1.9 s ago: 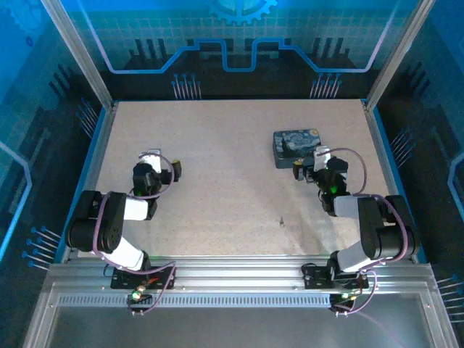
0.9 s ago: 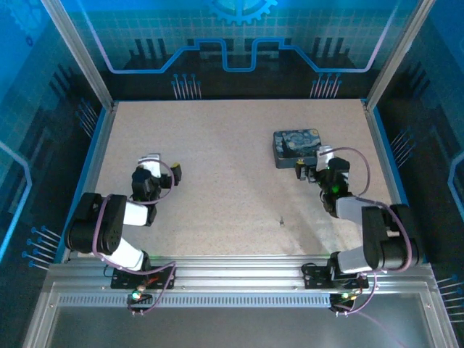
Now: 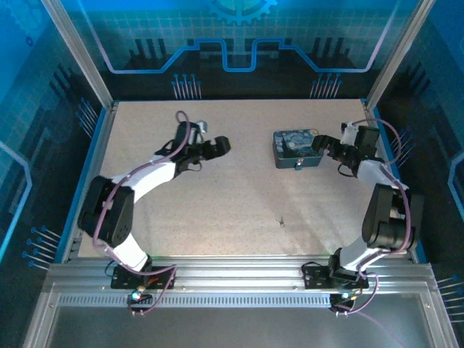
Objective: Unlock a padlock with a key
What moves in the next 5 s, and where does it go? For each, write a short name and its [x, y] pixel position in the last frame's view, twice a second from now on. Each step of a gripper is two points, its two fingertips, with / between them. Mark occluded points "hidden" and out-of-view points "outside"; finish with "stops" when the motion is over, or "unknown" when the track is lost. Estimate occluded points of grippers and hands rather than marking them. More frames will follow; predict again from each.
blue Starry Night tin box: [297, 149] [297, 149] [286, 152] [273, 156] [257, 160] stops
small padlock: [298, 167] [298, 167] [286, 170] [269, 174] [250, 178] [246, 178] stops
robot's left gripper: [205, 148]/[226, 142] [257, 149]/[275, 145] [264, 150]/[281, 146] [240, 153]/[258, 148] [222, 151]/[242, 145] [208, 158]/[228, 153] [215, 178]/[235, 173] stops
robot's right gripper: [316, 140]/[334, 149] [307, 138]/[322, 146] [295, 144]/[309, 150] [273, 158]/[287, 162] [266, 162]/[285, 165] [281, 192]/[299, 195] [278, 223]/[294, 223] [275, 225]/[288, 224] [279, 225]/[286, 224] [282, 224]/[285, 224] [283, 222]/[285, 222]

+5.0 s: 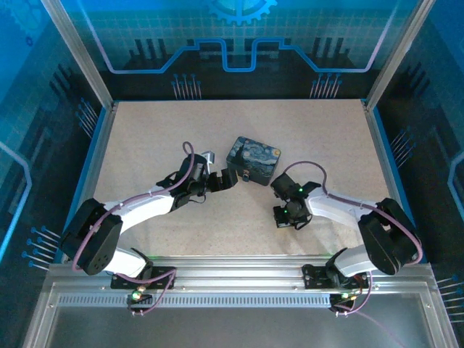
small metal key: [281, 220] [282, 213] [272, 197] [265, 188] [258, 183] [253, 184] [249, 183] stops
robot's left gripper: [213, 178]/[234, 174] [214, 175]/[234, 171] [228, 170]/[243, 165] [246, 175]/[258, 171] [249, 175]/[261, 172] [237, 164]/[249, 163] [247, 169]/[255, 169] [252, 171]/[252, 171] stops
robot's right gripper: [283, 222]/[284, 222] [285, 217]/[285, 217] [272, 190]/[272, 190] [262, 183]/[262, 183] [257, 185]/[257, 185] [257, 184]/[257, 184] [252, 184]/[252, 184] [251, 183]/[251, 183] [251, 182]/[253, 180] [251, 181]/[252, 181] [249, 182]/[249, 182]

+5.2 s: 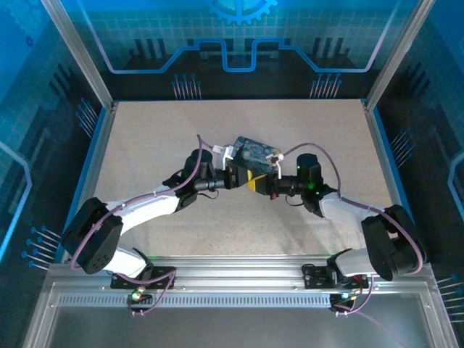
small metal key: [247, 182] [249, 175] [248, 162] [252, 155] [252, 156] [252, 156] [252, 156] [252, 155] [252, 155] [252, 155] [257, 162]
robot's left gripper: [249, 171]/[251, 171] [215, 165]/[232, 164] [217, 180]/[233, 178] [228, 175]/[243, 176] [234, 174]/[248, 176] [240, 172]/[253, 175] [242, 172]/[252, 174] [247, 174]/[254, 175] [247, 174]/[253, 175] [248, 174]/[252, 175] [248, 179]/[252, 179]
robot's right gripper: [249, 182]/[249, 182] [254, 176]/[254, 176] [251, 163]/[252, 163] [254, 156]/[254, 156] [254, 156]/[255, 156] [255, 156]/[255, 156] [255, 155]/[255, 156] [255, 155]/[255, 155] [255, 155]/[255, 155] [255, 155]/[255, 155] [261, 155]/[261, 155]

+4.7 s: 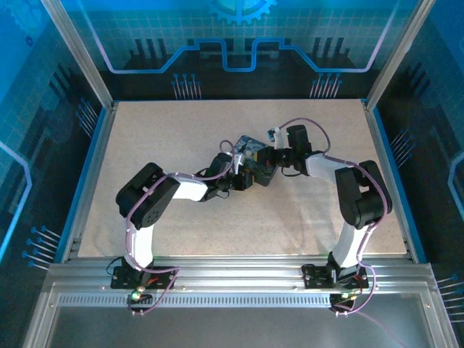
blue Starry Night tin box: [255, 160] [255, 164] [253, 166] [252, 167] [252, 167] [251, 166] [251, 166] [250, 165] [250, 165] [248, 164] [246, 163]
small metal key: [253, 157] [259, 166] [258, 185] [258, 197] [257, 194] [255, 190] [254, 188] [254, 187] [253, 186] stops
robot's right gripper: [256, 156]/[256, 156] [264, 161]/[265, 161] [260, 185]/[260, 185] [260, 198]/[260, 198] [257, 196]/[257, 195] [257, 192]/[257, 192] [257, 191]/[257, 191] [257, 190]/[258, 190] [257, 190]/[257, 190] [256, 187]/[257, 187] [256, 186]/[256, 185]

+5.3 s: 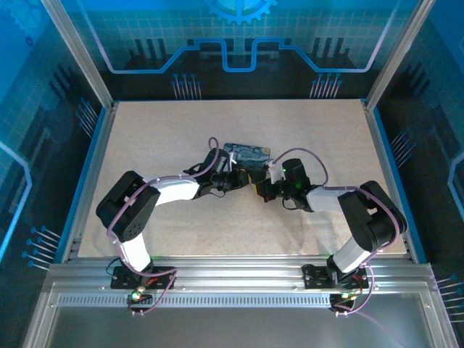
robot's left gripper: [245, 179]/[249, 178] [244, 177]/[248, 176] [244, 176]/[247, 175] [244, 176]/[248, 175] [244, 175]/[248, 174] [244, 174]/[247, 173] [244, 175]/[248, 174] [240, 183]/[250, 180] [230, 190]/[240, 184] [234, 187]/[241, 180] [236, 186]/[240, 180]
robot's right gripper: [255, 185]/[256, 185] [254, 183]/[254, 183] [254, 182]/[254, 182] [254, 182]/[254, 182] [253, 180]/[253, 180] [251, 178]/[251, 178] [252, 180]/[252, 180] [251, 186]/[251, 186] [249, 190]/[249, 190] stops

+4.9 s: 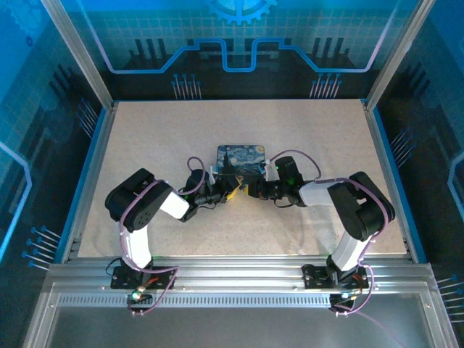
robot's right gripper: [246, 191]/[246, 191] [245, 190]/[245, 190] [243, 189]/[244, 190] [252, 184]/[258, 187] [258, 178]/[274, 173] [252, 195]/[268, 175] [249, 201]/[260, 178] [243, 199]/[251, 180] [242, 193]/[246, 184] [244, 190]/[245, 188] [244, 188]/[244, 187]

